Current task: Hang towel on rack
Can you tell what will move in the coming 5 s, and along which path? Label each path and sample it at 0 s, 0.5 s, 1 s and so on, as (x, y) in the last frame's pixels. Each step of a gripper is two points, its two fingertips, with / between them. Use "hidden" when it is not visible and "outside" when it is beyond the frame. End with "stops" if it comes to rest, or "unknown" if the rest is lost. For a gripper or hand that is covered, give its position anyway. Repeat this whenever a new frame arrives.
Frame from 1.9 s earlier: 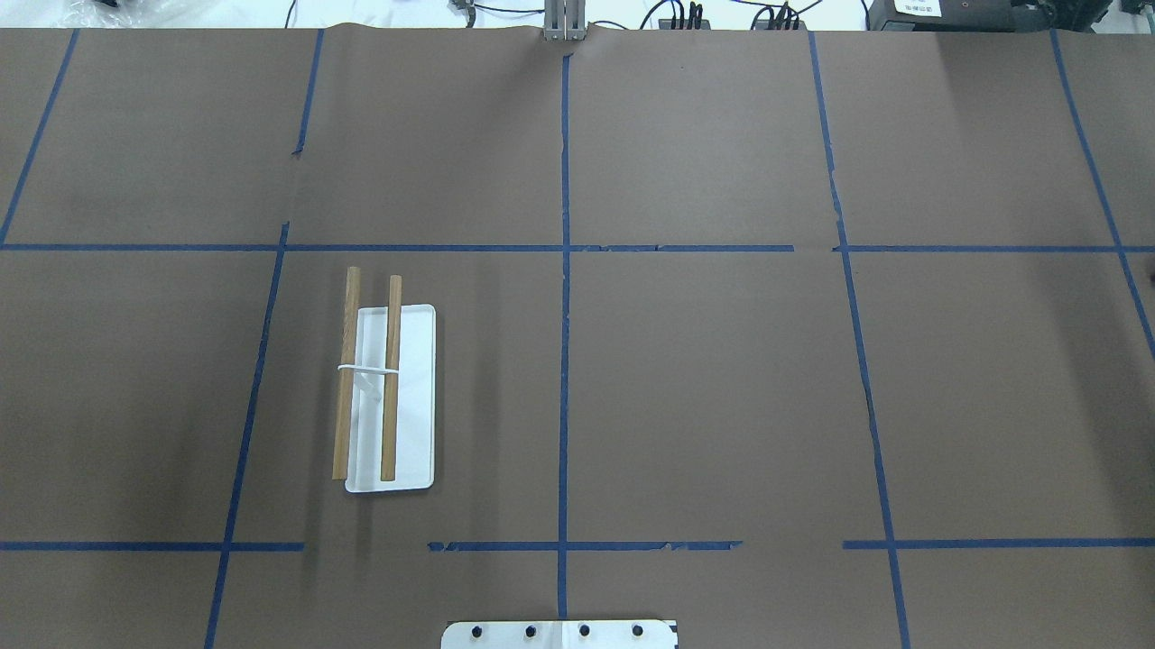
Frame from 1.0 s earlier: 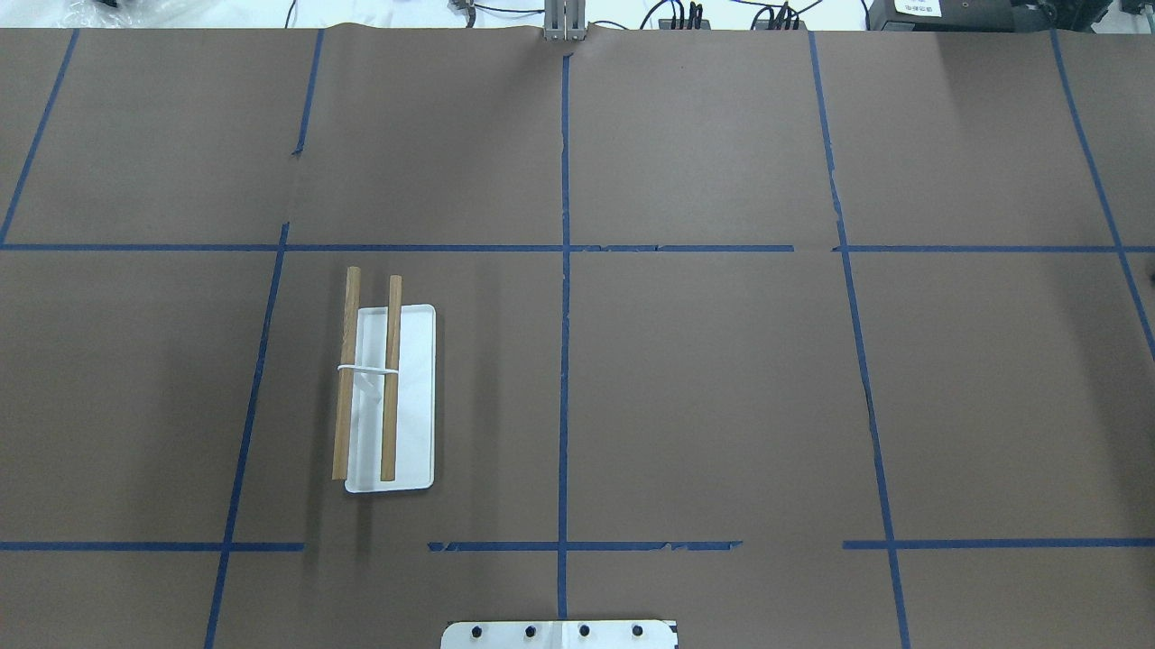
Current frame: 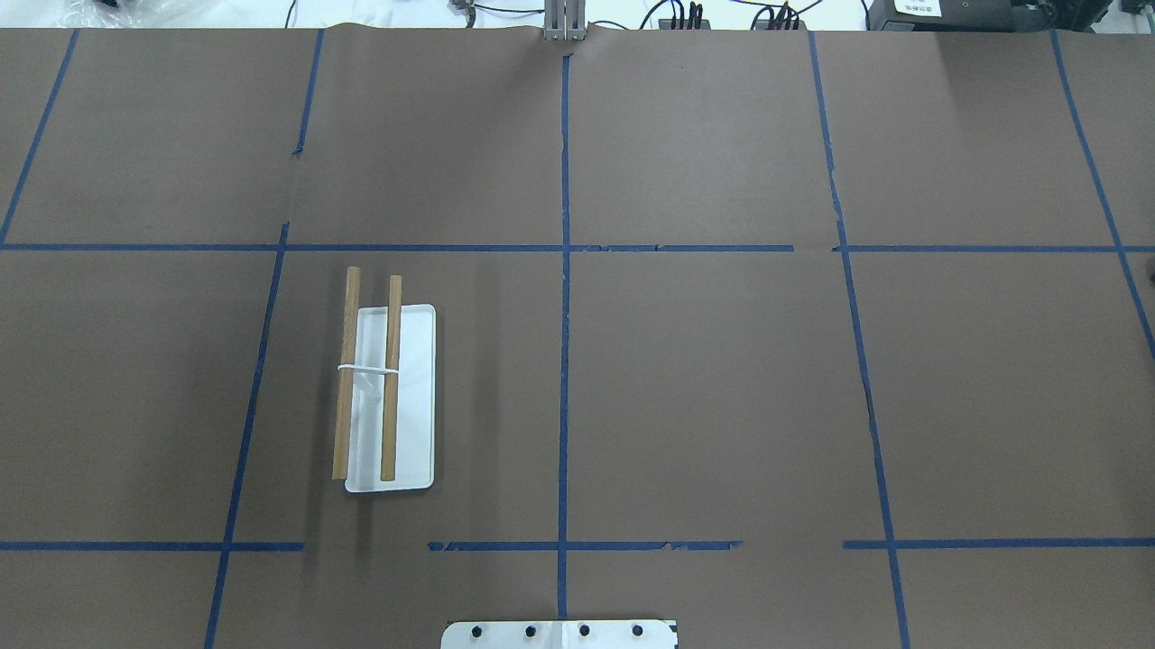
purple towel: hidden hidden hidden hidden (1138, 248) (1116, 166) (1033, 114) (865, 124) (730, 139) (668, 165) (624, 187)
robot's left gripper: outside outside outside outside outside outside outside (65, 74)/(120, 58) (275, 141)/(322, 95) (437, 186)/(485, 124) (496, 177)/(543, 109)
robot's right gripper: outside outside outside outside outside outside (1067, 81)/(1073, 78) (876, 88)/(882, 87) (747, 121)/(754, 120) (685, 149)/(692, 148) (640, 188)/(647, 187)

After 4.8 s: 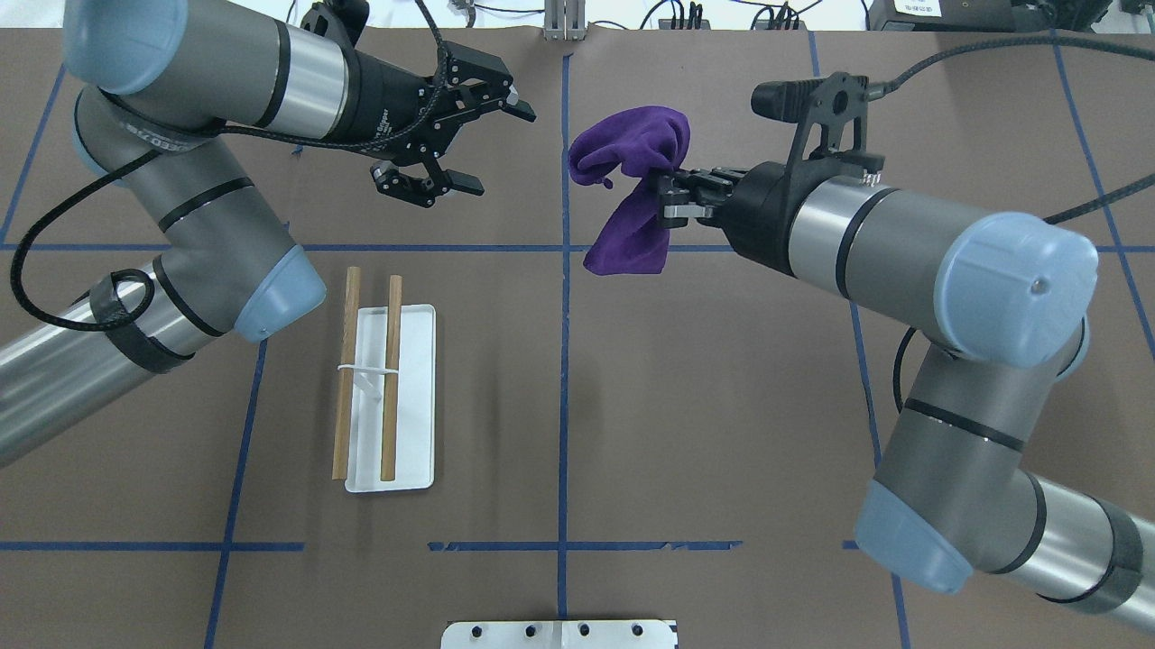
purple towel: (630, 180) (615, 199) (609, 204) (612, 208) (614, 208) (613, 211) (607, 244) (600, 231) (570, 168) (559, 226) (549, 284)
robot's left gripper: (481, 183)/(529, 117) (513, 174)/(561, 105) (545, 194)/(595, 126) (565, 205)/(609, 149) (593, 180)/(595, 178) (588, 169)/(589, 167) (580, 153)/(581, 151) (589, 141)/(590, 140) (596, 81)/(597, 79) (595, 92)/(597, 91) (547, 184)/(548, 183)
robot's right gripper: (654, 173)/(660, 172) (631, 198)/(638, 196) (628, 195)/(635, 194) (627, 195)/(634, 193) (627, 194)/(634, 193) (624, 196)/(641, 193) (620, 222)/(692, 207) (755, 221)/(825, 206) (952, 175)/(1030, 157) (1088, 176)/outside outside

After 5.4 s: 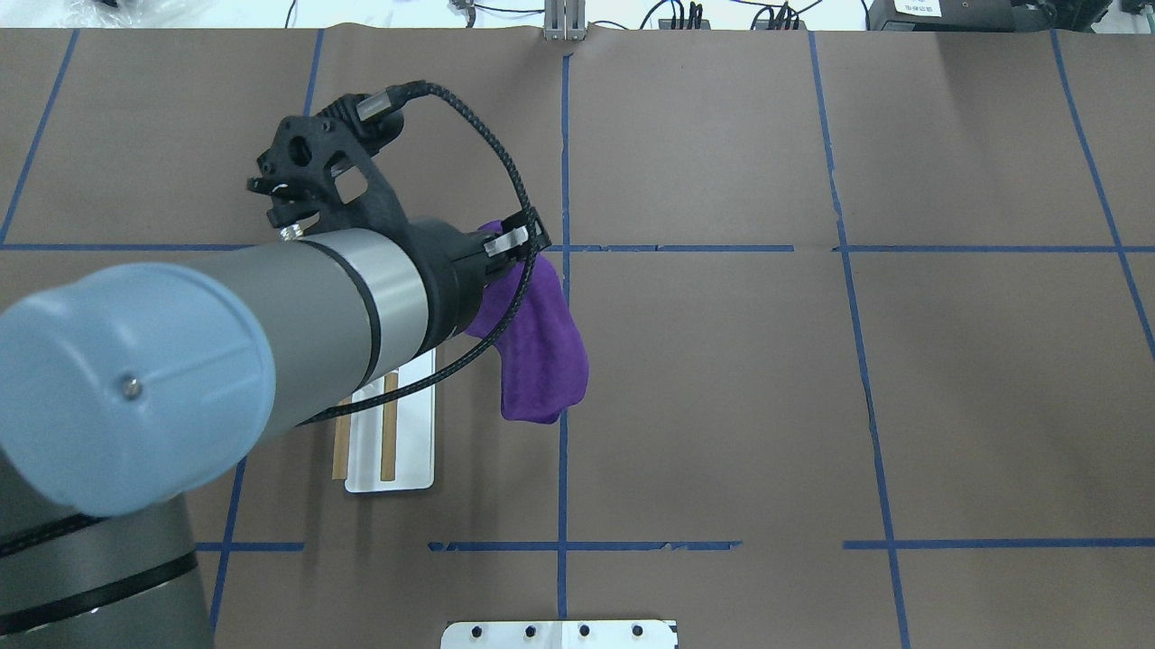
purple towel: (532, 330) (448, 366) (389, 368) (360, 366) (358, 367) (369, 372) (386, 375) stops
robot's left gripper: (501, 256)/(503, 256) (400, 297)/(401, 296) (290, 304)/(292, 303) (248, 311)/(249, 310) (218, 325)/(220, 324) (218, 328)/(233, 325) (160, 296)/(249, 293) (100, 219)/(192, 236) (7, 145)/(97, 171) outside outside

